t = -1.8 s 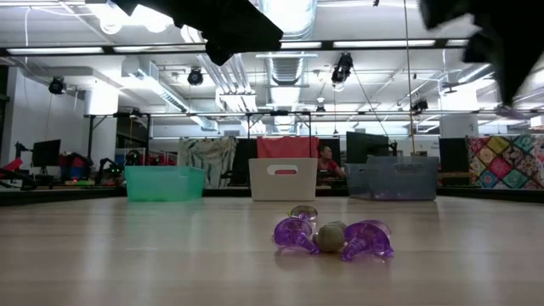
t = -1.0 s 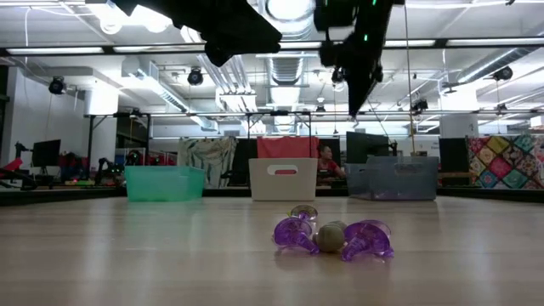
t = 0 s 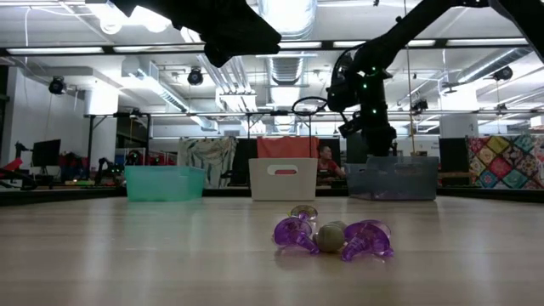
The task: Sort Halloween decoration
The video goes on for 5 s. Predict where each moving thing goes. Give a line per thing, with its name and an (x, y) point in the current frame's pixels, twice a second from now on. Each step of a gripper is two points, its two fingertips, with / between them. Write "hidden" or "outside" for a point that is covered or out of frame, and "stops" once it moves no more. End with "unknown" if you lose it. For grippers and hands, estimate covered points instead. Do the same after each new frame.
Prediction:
robot's left gripper: (277, 49)/(278, 41) (277, 49)/(278, 41) (278, 47)/(279, 39) (277, 48)/(279, 40) (276, 66)/(278, 59) (273, 72)/(274, 65) (264, 82)/(265, 75) (191, 131)/(190, 123) (39, 143)/(17, 133) outside outside
robot's right gripper: (379, 166)/(379, 166) (380, 177)/(380, 177) (373, 178)/(373, 178) (373, 179)/(372, 178) (370, 138)/(371, 138) (369, 82)/(369, 85) (395, 113)/(393, 116) (381, 113)/(380, 116) (371, 104)/(370, 108) (367, 100)/(366, 104) (364, 97)/(363, 101)

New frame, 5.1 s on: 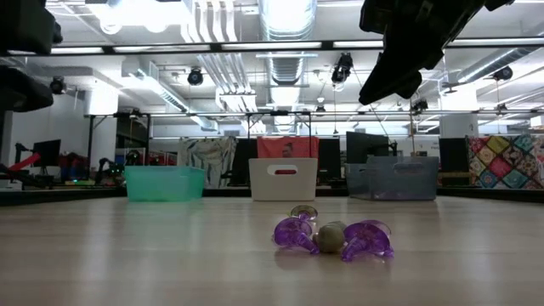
small yellow-green toy: hidden hidden hidden hidden hidden (130, 154) (146, 156) (165, 158) hidden hidden hidden
robot's left gripper: outside outside outside outside outside (102, 161)/(92, 162) (178, 133)/(177, 134) (166, 152)/(170, 152) (165, 162)/(168, 162) (167, 176)/(170, 176) (174, 182)/(177, 182)

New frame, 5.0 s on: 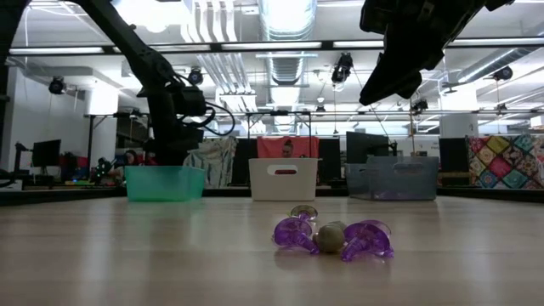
translucent purple spinning top: (303, 215) (303, 215) (303, 215) (303, 215) (303, 215) (301, 215) (292, 211) (288, 199) (292, 155) (342, 132) hidden
robot's left gripper: (174, 182)/(177, 182) (173, 180)/(179, 181) (199, 139)/(205, 137) (219, 81)/(223, 76) (217, 68)/(213, 63) (216, 75)/(212, 69) (219, 71)/(215, 65) (219, 71)/(216, 65) (222, 66)/(219, 60) stops
robot's right gripper: (364, 97)/(363, 101) (364, 97)/(363, 101) (347, 91)/(345, 95) (320, 143)/(318, 144) (305, 175)/(301, 176) (305, 202)/(301, 200) (305, 211)/(304, 211) (304, 204)/(304, 204) (293, 145)/(293, 145) (350, 123)/(350, 123) (384, 148)/(384, 148)

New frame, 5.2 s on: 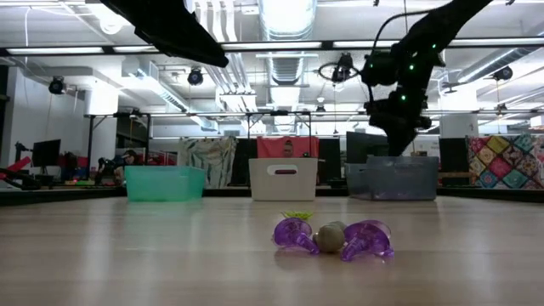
green plastic spider: (298, 216) (298, 216) (298, 216) (298, 216) (298, 216) (298, 216) (298, 216) (298, 216) (307, 216) (310, 216) (305, 216)
robot's left gripper: (225, 63)/(221, 57) (224, 64)/(221, 58) (230, 77)/(227, 74) (249, 105)/(245, 108) (270, 136)/(267, 143) (290, 167)/(286, 177) (305, 189)/(302, 198) (304, 207)/(301, 218) (309, 218)/(308, 225) (307, 212)/(306, 217) (301, 189)/(299, 192)
robot's right gripper: (390, 158)/(390, 158) (394, 171)/(394, 171) (390, 164)/(392, 163) (375, 119)/(377, 120) (375, 97)/(375, 99) (362, 82)/(360, 86) (359, 114)/(357, 116) (357, 111)/(355, 114) stops

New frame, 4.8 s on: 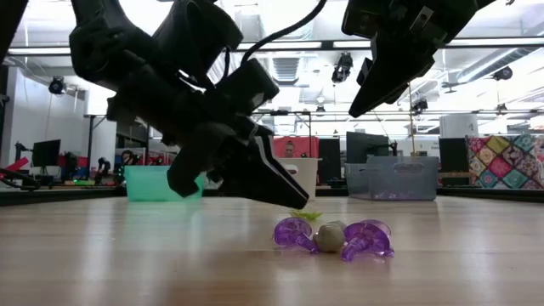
green plastic spider: (305, 216) (305, 216) (310, 217) (315, 217) (311, 199) (299, 216) (299, 216) (299, 216) (309, 212) (314, 217) (314, 217)
robot's left gripper: (304, 200)/(302, 204) (301, 197)/(300, 200) (307, 211)/(306, 223) (306, 218)/(305, 222) (304, 197)/(304, 199) (272, 162)/(271, 163) (254, 122)/(250, 121) (279, 188)/(277, 189) (290, 220)/(288, 221) (286, 217)/(284, 218) (299, 202)/(298, 203)
robot's right gripper: (356, 110)/(354, 113) (355, 109)/(353, 112) (355, 109)/(353, 112) (355, 109)/(353, 112) (355, 110)/(353, 112) (355, 110)/(353, 112) (348, 113)/(348, 116) (331, 177)/(334, 180) (326, 184)/(329, 188) (333, 177)/(330, 177) (330, 176)/(328, 177)

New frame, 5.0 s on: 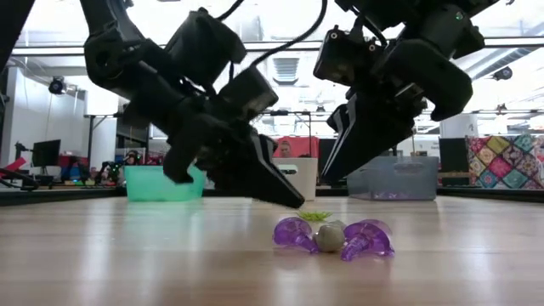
green plastic spider: (314, 217) (317, 215) (320, 213) (321, 212) (321, 212) (335, 217) (334, 194) (309, 160) (250, 121) (202, 118) (180, 137)
robot's left gripper: (299, 202)/(298, 203) (300, 222)/(299, 223) (299, 223)/(298, 224) (300, 222)/(298, 224) (300, 222)/(299, 223) (300, 222)/(299, 223) (300, 216)/(299, 218) (259, 185)/(257, 186) (208, 53)/(207, 52) outside outside
robot's right gripper: (330, 176)/(328, 177) (335, 177)/(333, 178) (316, 172)/(315, 171) (314, 170)/(314, 170) (327, 184)/(322, 183) (331, 212)/(326, 210) (324, 189)/(324, 189) (305, 154)/(305, 154) (240, 97)/(240, 97) (194, 104)/(194, 104) (172, 126)/(172, 126)

